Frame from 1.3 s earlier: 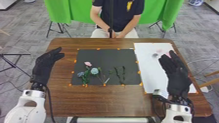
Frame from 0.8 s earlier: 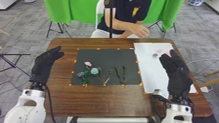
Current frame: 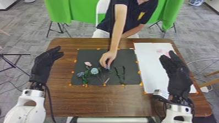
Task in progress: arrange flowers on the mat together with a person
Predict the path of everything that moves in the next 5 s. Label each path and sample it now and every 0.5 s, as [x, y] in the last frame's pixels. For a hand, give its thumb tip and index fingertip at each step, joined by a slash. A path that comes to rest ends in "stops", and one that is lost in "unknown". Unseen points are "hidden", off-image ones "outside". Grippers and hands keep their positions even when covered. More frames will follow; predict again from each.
large pink flower head: [170, 56] [170, 56] [170, 56] [170, 56] [170, 56] [170, 56] [170, 56] [167, 56] [157, 39] [127, 45] [117, 57]
left robot hand: [60, 46]/[63, 53] [59, 44]/[62, 51] [58, 44]/[61, 51] [56, 45]/[60, 52] [56, 47]/[60, 54] [55, 48]/[58, 55] [54, 49]/[57, 55] [54, 48]/[57, 55] [53, 48]/[56, 55] [54, 48]/[58, 54] [55, 48]/[59, 54]
right robot hand: [170, 51]/[162, 56] [170, 52]/[162, 56] [167, 54]/[160, 60] [167, 54]/[175, 45] [165, 54]/[176, 48] [166, 55]/[176, 50] [169, 58]/[172, 55] [168, 58]/[169, 54] [160, 42]/[160, 37] [130, 47]/[129, 42] [120, 57]/[118, 52]
human hand (person's right) on the left: [108, 66]/[105, 67] [115, 62]/[109, 61] [126, 25]/[128, 29] [113, 35]/[112, 38] stops

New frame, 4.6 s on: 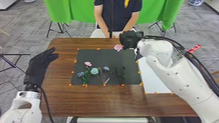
large pink flower head: [120, 47] [116, 59] [118, 61] [119, 64] [120, 67] stops
small pale pink flower head: hidden hidden hidden hidden hidden [159, 51] [159, 51] [159, 51] [154, 56] [133, 73] [133, 73]
left robot hand: [54, 48]/[58, 54] [55, 48]/[59, 54] [55, 48]/[59, 54] [55, 47]/[59, 54] [55, 47]/[59, 54] [56, 48]/[60, 55] [57, 51]/[61, 57] stops
right robot hand: [123, 49]/[121, 44] [119, 59]/[117, 55] [121, 62]/[118, 57] [123, 64]/[120, 60] [125, 67]/[121, 62] [145, 37]/[146, 45] [158, 41]/[154, 49] [159, 53]/[153, 59] stops
human hand (person's right) on the left: [113, 35]/[112, 38] [113, 35]/[112, 38] [113, 35]/[112, 38] [113, 35]/[112, 38] [113, 35]/[112, 38] [113, 35]/[112, 38] [115, 34]/[114, 38] [137, 38]/[139, 39] [150, 53]/[154, 53] [133, 65]/[131, 68] [127, 34]/[126, 38]

